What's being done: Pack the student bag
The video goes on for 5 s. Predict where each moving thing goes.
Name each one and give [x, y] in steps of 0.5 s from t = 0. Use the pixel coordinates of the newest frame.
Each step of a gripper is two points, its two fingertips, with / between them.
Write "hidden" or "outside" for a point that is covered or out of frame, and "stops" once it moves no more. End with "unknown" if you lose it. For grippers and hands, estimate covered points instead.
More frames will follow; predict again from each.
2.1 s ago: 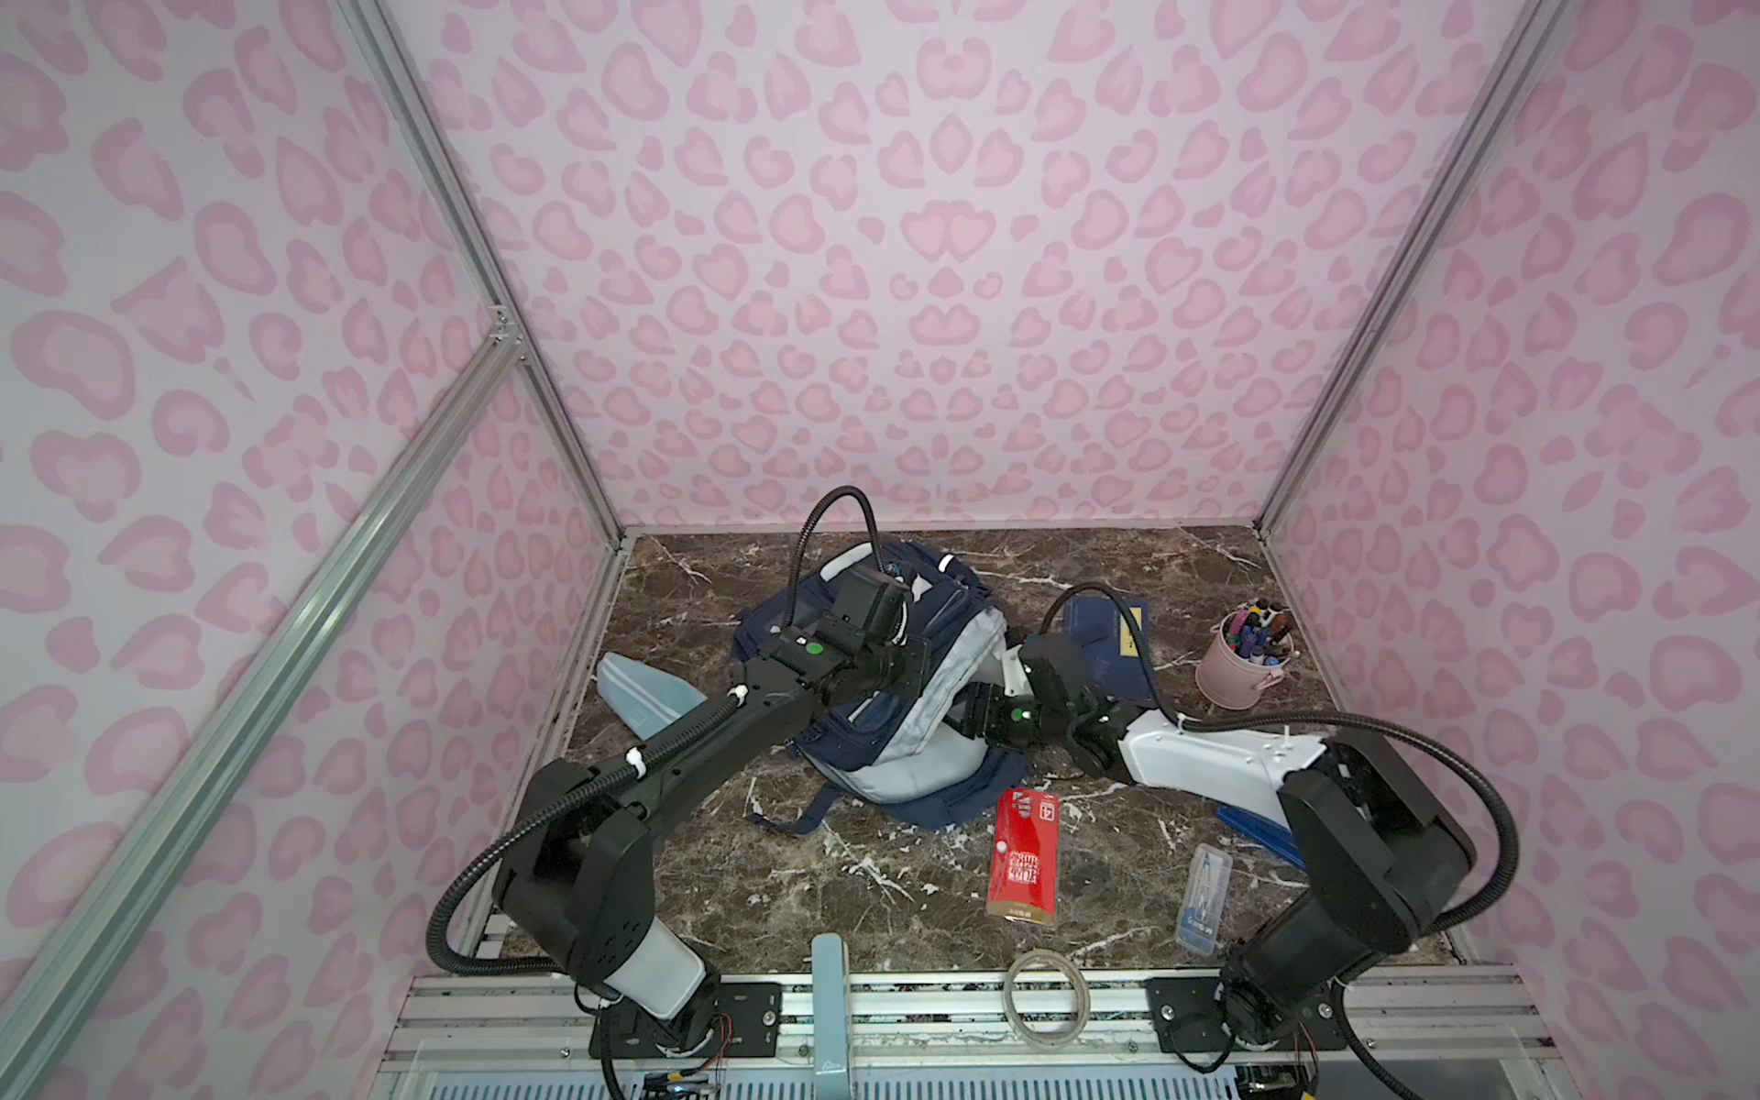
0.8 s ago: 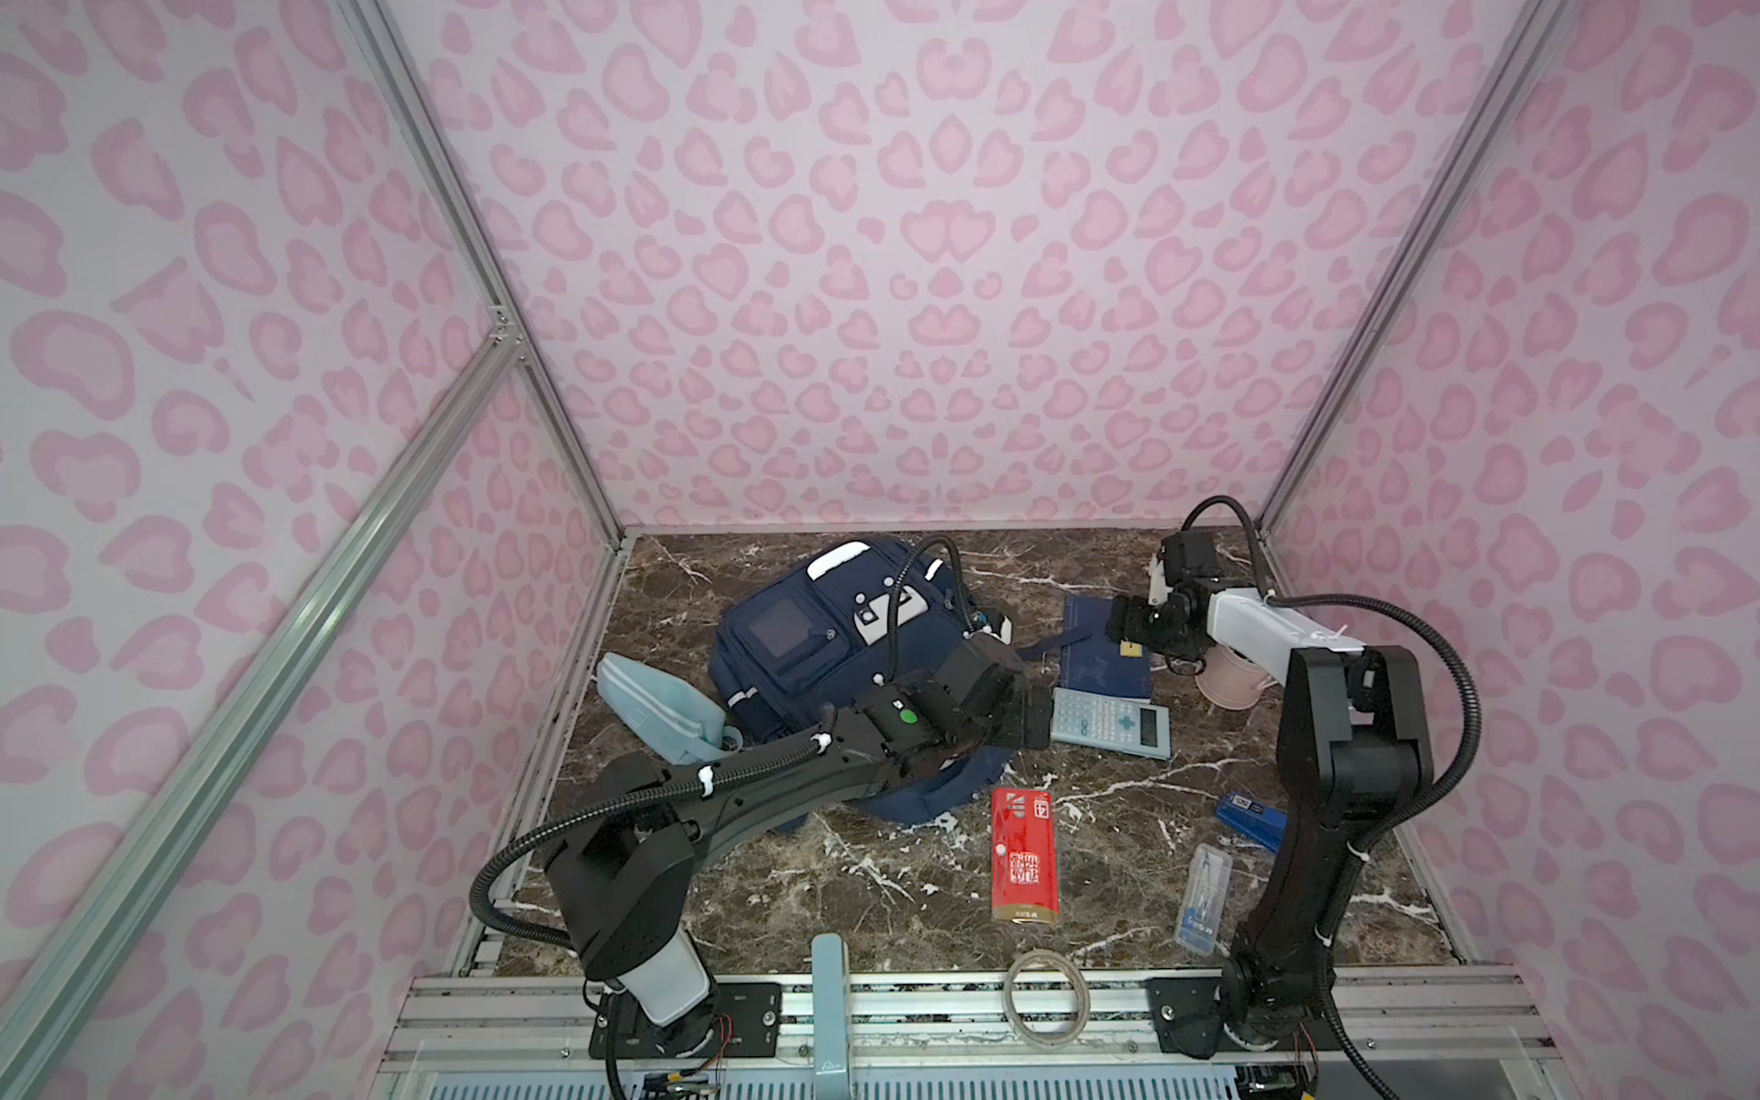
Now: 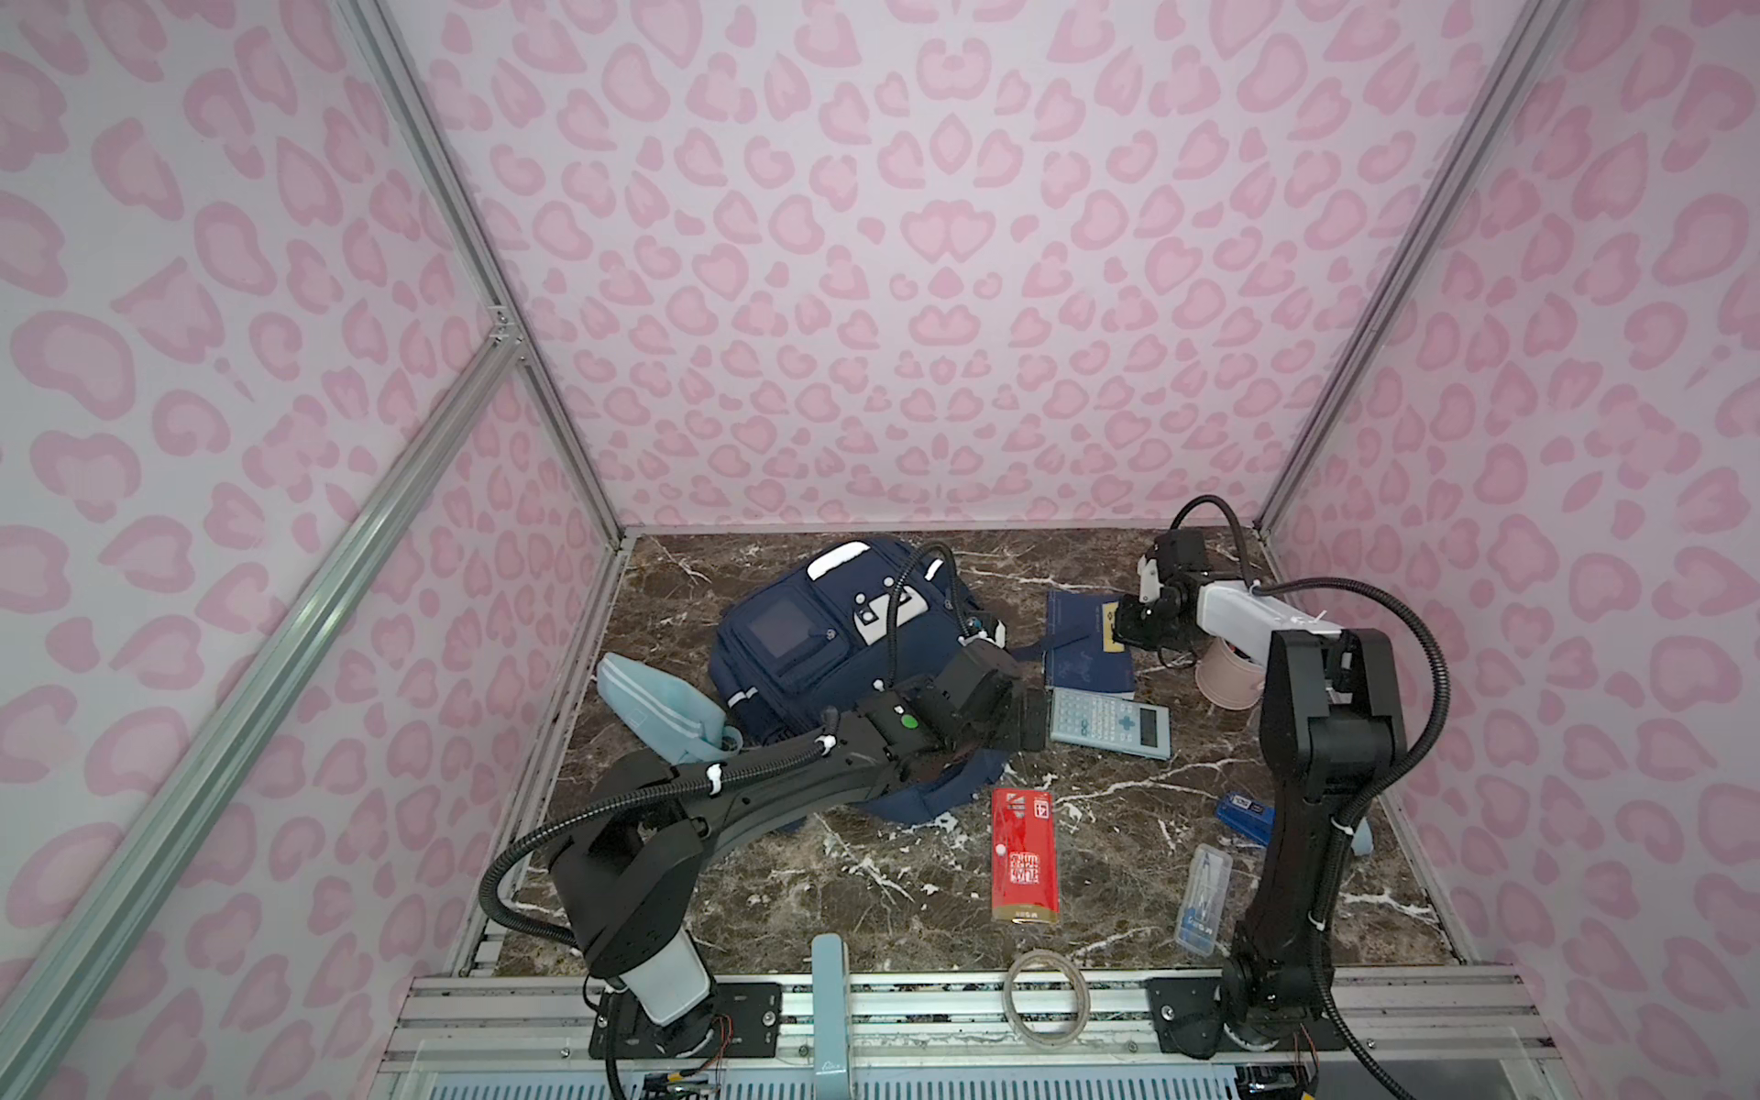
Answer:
blue book with yellow label: [1089, 641] [1111, 632] [1053, 657] [975, 691] [968, 702] [998, 704] [1031, 685] [1070, 687] [1048, 712] [993, 715] hidden
robot's left gripper: [976, 697]/[1046, 706] [957, 682]/[1026, 691] [929, 694]/[980, 718] [936, 697]/[962, 709] [949, 713]/[952, 715] [968, 719]/[971, 721] [899, 690]/[936, 695] [911, 707]/[952, 726] [932, 676]/[935, 678] [916, 632]/[919, 633] [912, 637]/[915, 638]
robot's right gripper: [1120, 634]/[1121, 635] [1140, 608]/[1142, 608] [1085, 639]/[1087, 639] [1011, 671]/[1012, 671] [996, 693]/[1020, 682] [1006, 698]/[1007, 695] [1054, 680]/[1056, 680] [1087, 681]/[1089, 682] [1064, 704]/[1066, 705] [976, 684]/[978, 686] [921, 664]/[923, 665]

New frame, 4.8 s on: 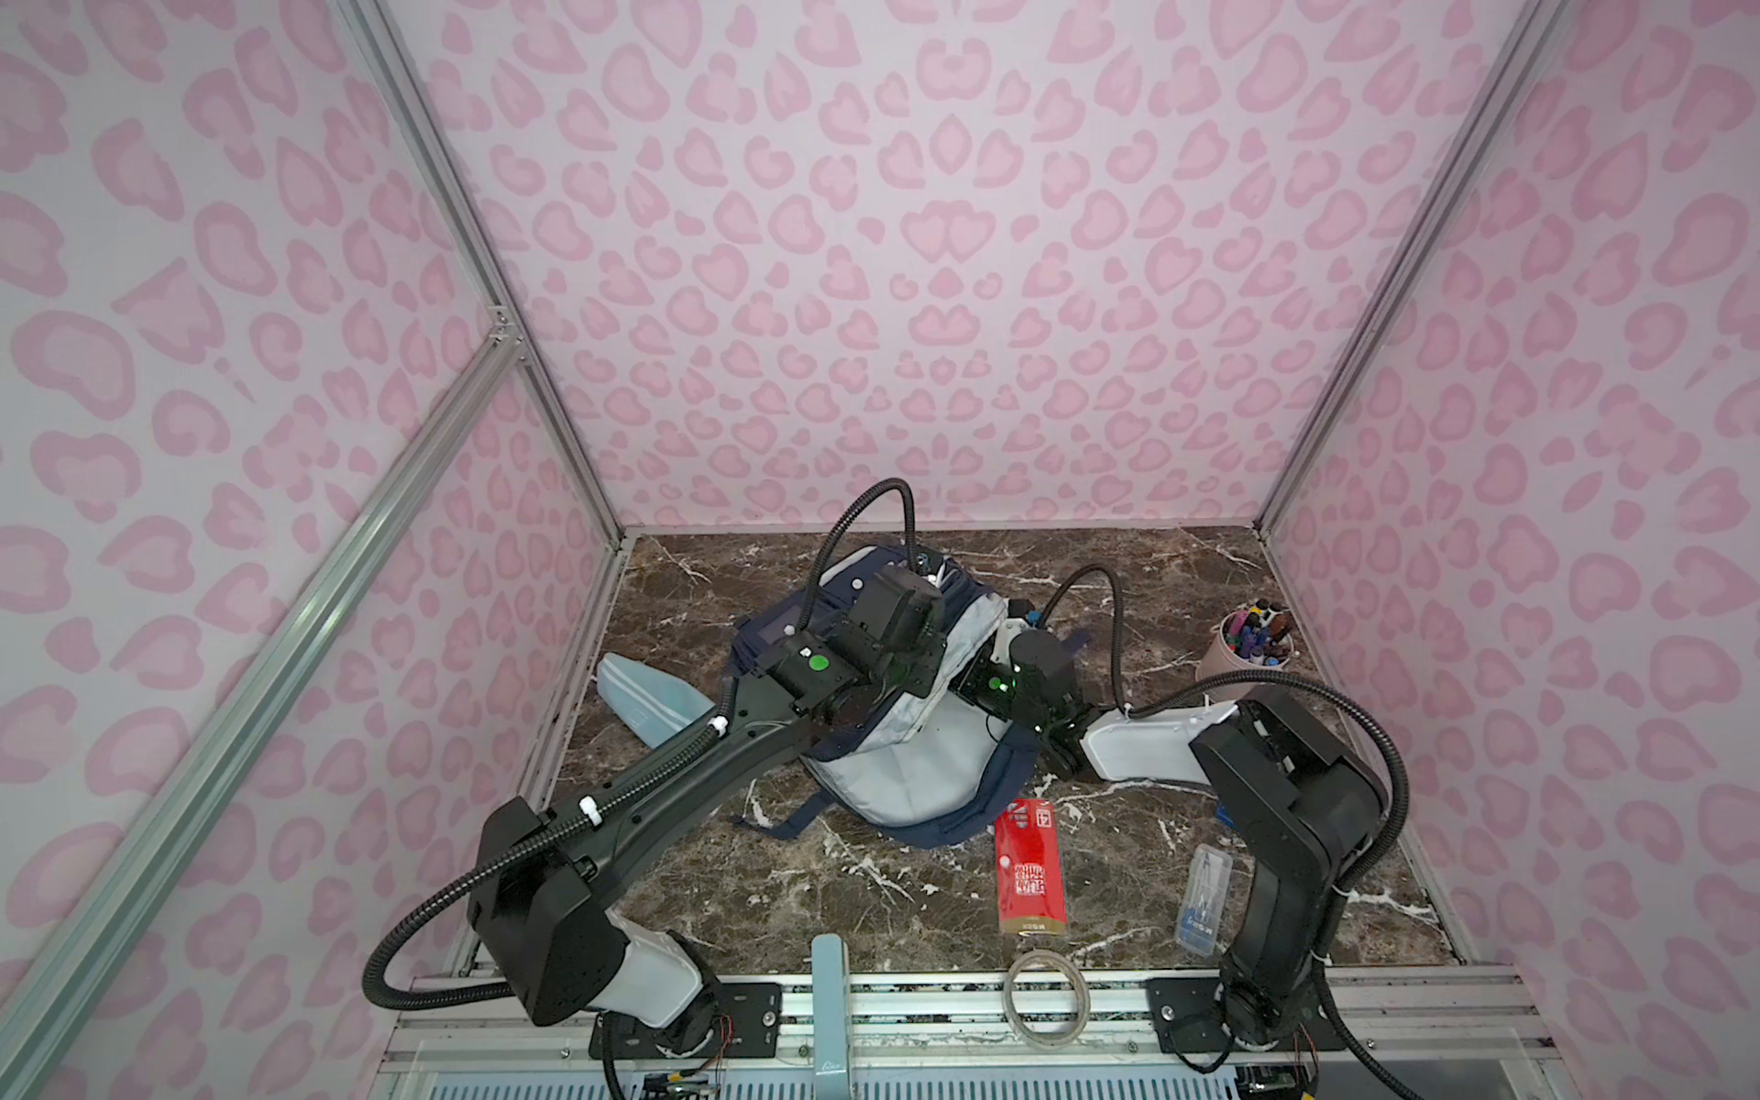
navy blue backpack: [885, 696] [885, 696] [879, 681] [882, 668] [881, 661] [884, 649] [900, 642] [917, 638] stops
robot's left gripper: [914, 632]/[917, 634] [907, 634]/[910, 635] [931, 640]/[934, 641] [932, 636]/[978, 639] [808, 709]/[864, 692] [803, 741]/[842, 714] [848, 720]/[850, 718] [891, 711]/[893, 710] [888, 715]/[891, 713] stops
robot's right gripper: [930, 655]/[932, 656] [883, 659]/[900, 674] [950, 694]/[973, 709] [965, 781]/[1001, 780] [935, 788]/[971, 788] [993, 728]/[1016, 734] [958, 775]/[984, 772] [880, 768]/[909, 759] [894, 742]/[913, 736] [896, 739]/[896, 738] [874, 765]/[905, 747]

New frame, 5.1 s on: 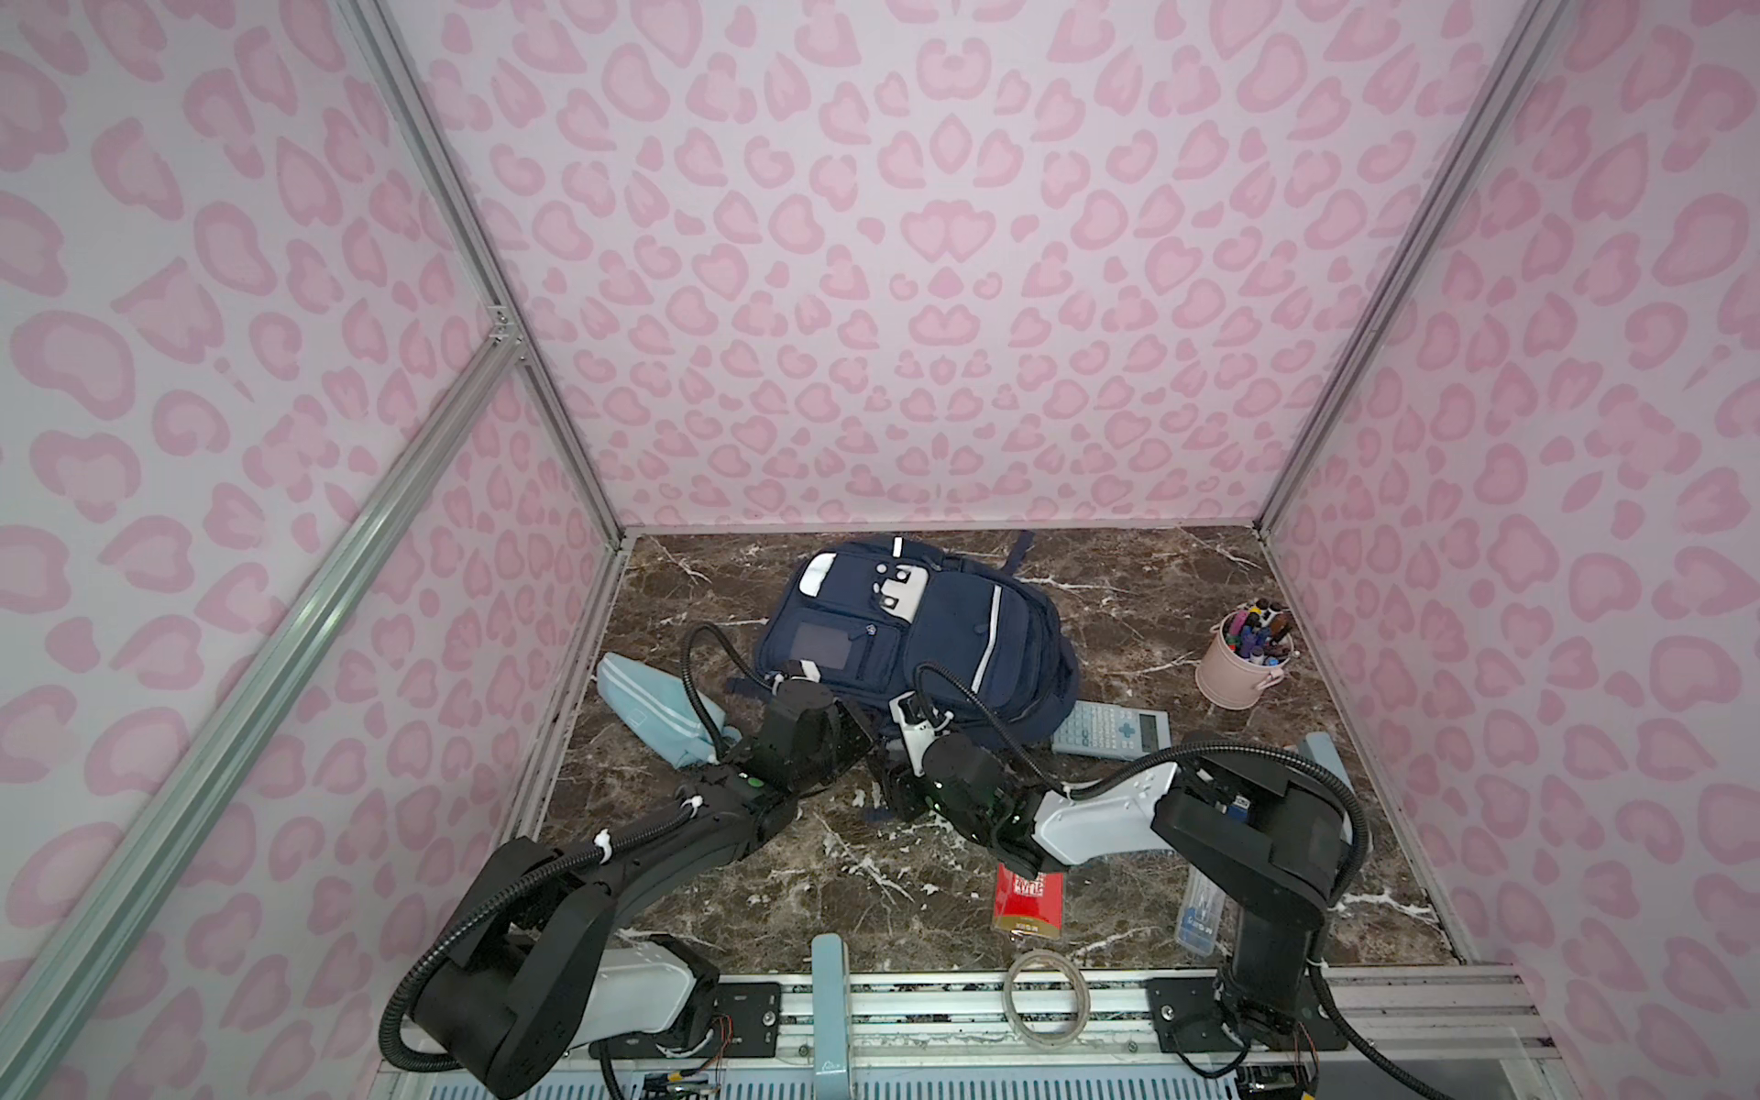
navy blue backpack: [916, 641] [918, 645] [917, 647] [911, 651] [900, 652] [874, 659] stops
robot's left gripper: [878, 716]/[880, 714] [880, 711]/[882, 709] [877, 716]/[879, 715] [868, 731]/[870, 730] [844, 720]/[845, 719] [781, 716]/[823, 688] [846, 779]/[861, 764] [854, 763]/[856, 762] [838, 756]/[839, 755] [756, 717]/[801, 685] [814, 791]/[846, 759]
robot's right gripper: [870, 762]/[901, 744] [886, 733]/[888, 732] [898, 751]/[899, 750] [947, 765]/[948, 765] [1019, 745]/[1020, 745] [910, 792]/[912, 792] [871, 815]/[872, 814] [958, 768]/[959, 768] [1007, 720]/[1009, 720] [919, 796]/[921, 795] [869, 801]/[870, 801]

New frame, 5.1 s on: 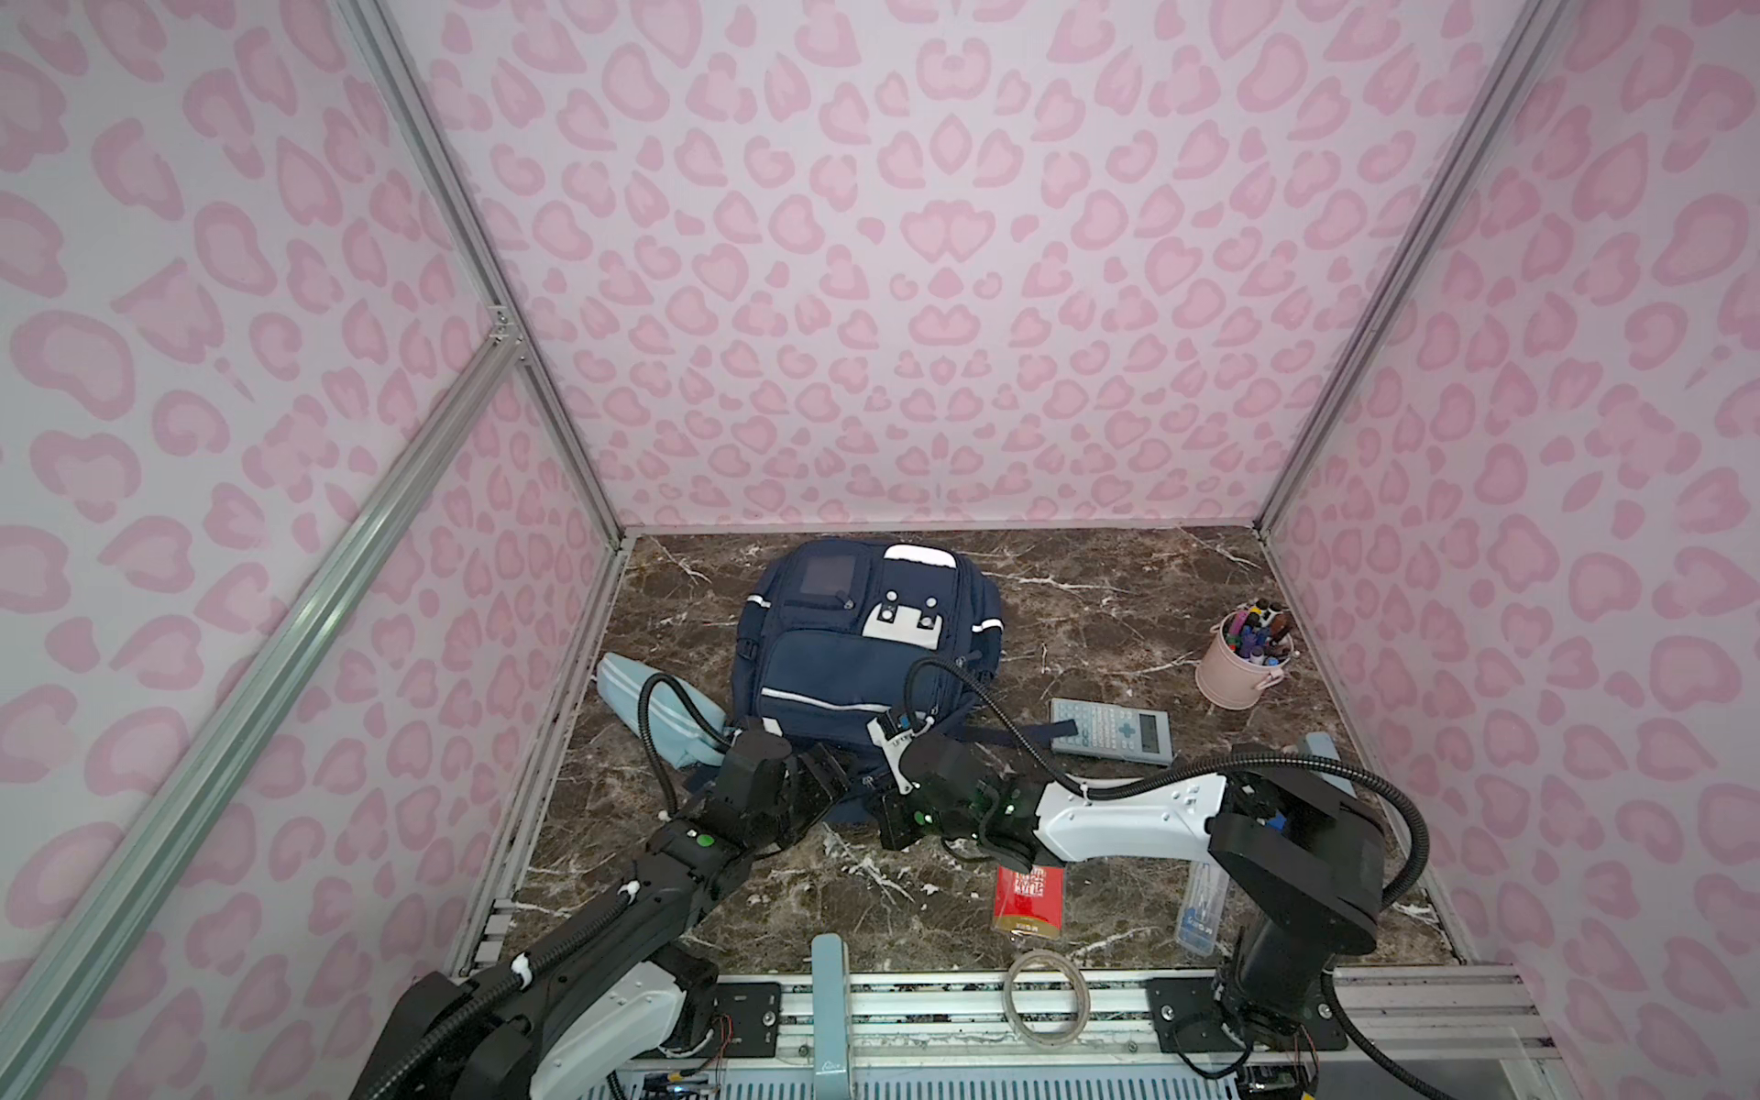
navy blue backpack: [863, 660] [871, 670] [880, 676] [887, 678] [891, 682] [892, 681] [885, 676] [906, 665] [912, 657] [914, 650] [915, 642]
robot's left gripper: [824, 793]/[856, 760] [857, 770]/[858, 769] [836, 769]/[838, 768] [845, 779]/[846, 779] [875, 788]/[877, 787] [876, 786]/[889, 782] [857, 781]/[859, 780] [828, 751]/[834, 749] [829, 678]/[845, 673] [786, 649]/[841, 632] [843, 738]/[859, 731]
robot's right gripper: [863, 806]/[865, 806] [924, 779]/[925, 778] [1005, 712]/[1006, 712] [1009, 696]/[1027, 696] [1009, 684]/[1042, 685] [1015, 678]/[1052, 680] [978, 609]/[1007, 613] [1016, 648]/[1037, 651] [1038, 707]/[1065, 706] [1040, 671]/[1089, 668] [1009, 665]/[1054, 660]

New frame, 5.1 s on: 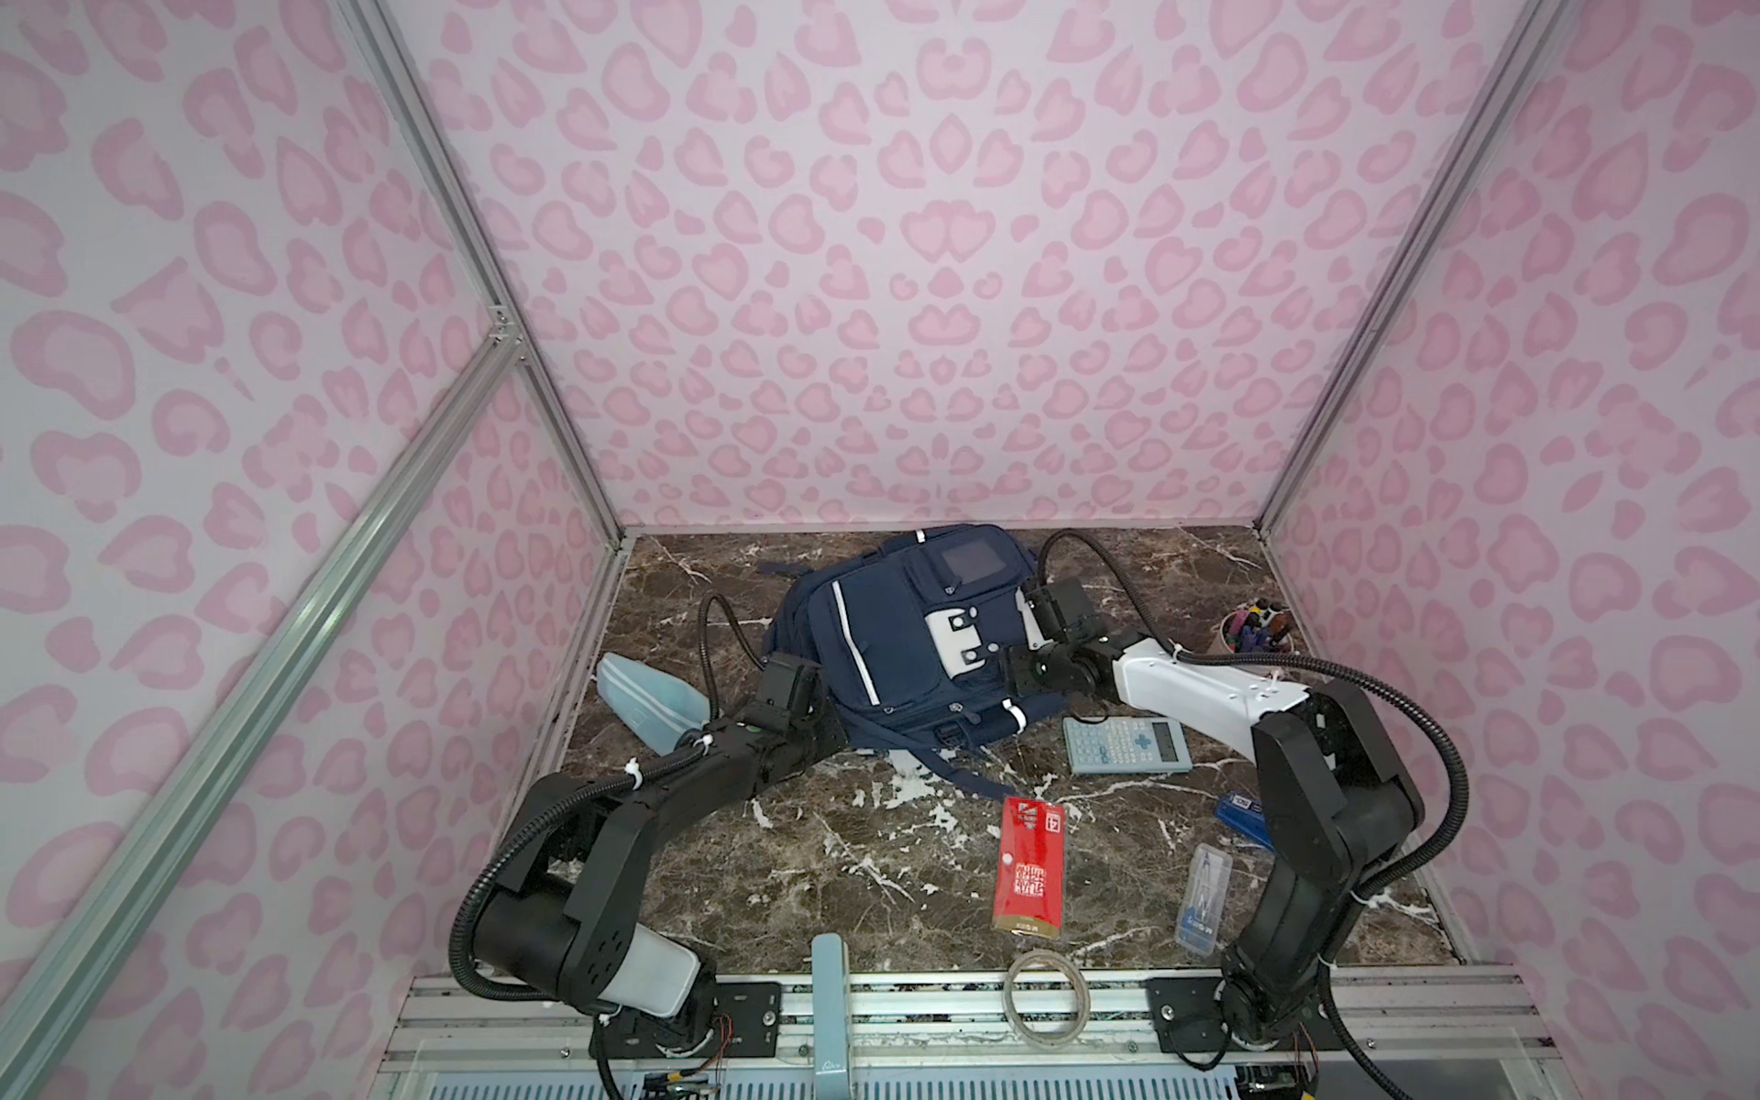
robot's left gripper: [828, 732]/[843, 724] [772, 688]/[798, 675] [832, 731]/[872, 719] [861, 729]/[898, 723] [910, 707]/[939, 707] [913, 698]/[922, 698] [895, 704]/[895, 704] [913, 707]/[935, 708] [911, 701]/[939, 701] [913, 709]/[927, 710] [908, 703]/[911, 703]
robot's right gripper: [998, 673]/[1039, 666] [972, 691]/[1020, 657] [958, 692]/[988, 655] [952, 662]/[953, 660] [941, 669]/[941, 668] [936, 675]/[936, 674] [947, 676]/[948, 676] [947, 672]/[948, 672] [936, 673]/[936, 672] [952, 679]/[981, 661] [944, 698]/[985, 666]

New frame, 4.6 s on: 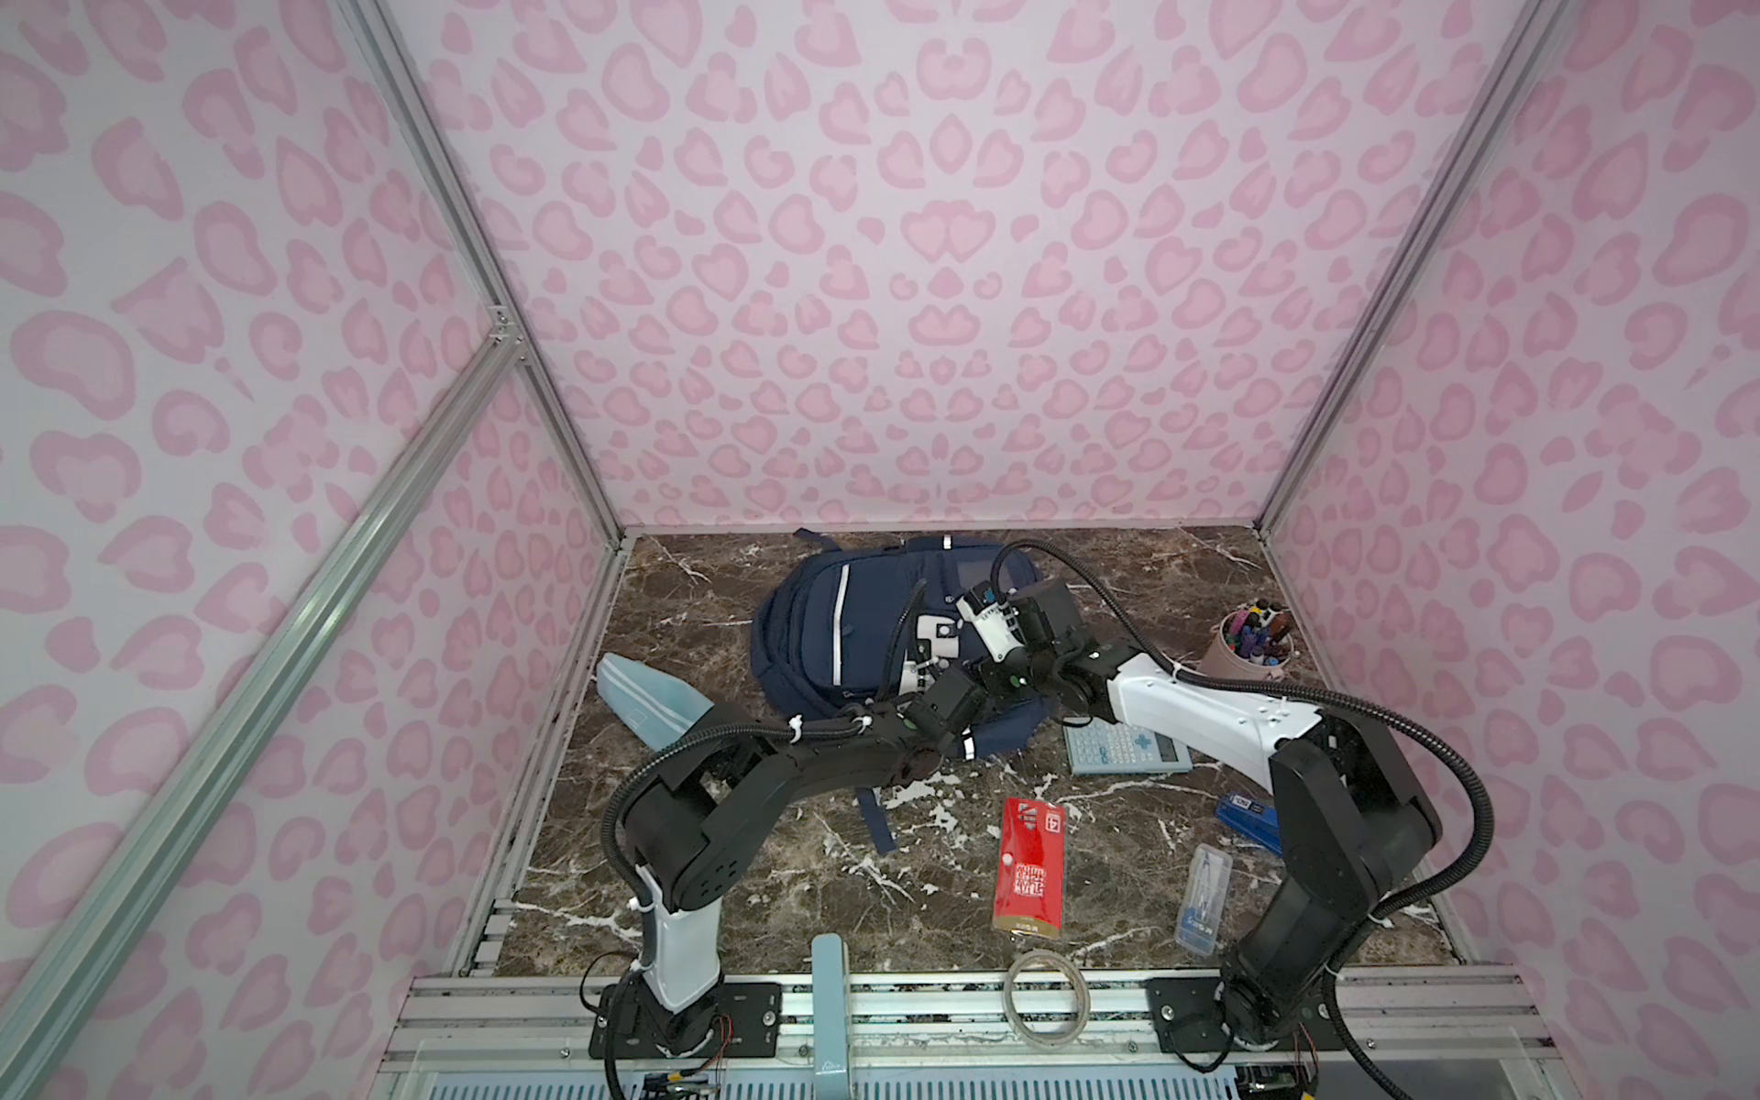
navy blue backpack: [905, 646] [905, 646] [908, 648] [910, 650] [910, 653] [903, 665] [919, 663] [939, 666] [941, 668] [930, 667] [919, 665]
robot's left gripper: [916, 709]/[917, 709] [909, 705]/[912, 705] [877, 701]/[880, 700] [853, 690]/[856, 690] [888, 708]/[891, 708] [884, 726]/[887, 726] [820, 706]/[822, 706] [881, 726]/[884, 726] [898, 738]/[901, 738] [830, 713]/[833, 713] [805, 707]/[808, 707]
robot's right gripper: [952, 682]/[981, 664] [939, 700]/[970, 672] [954, 683]/[956, 681] [969, 671]/[970, 670] [935, 713]/[974, 670] [926, 714]/[927, 712] [955, 694]/[956, 693] [954, 724]/[995, 676] [907, 728]/[918, 706] [919, 729]/[920, 726] [946, 703]/[947, 700]

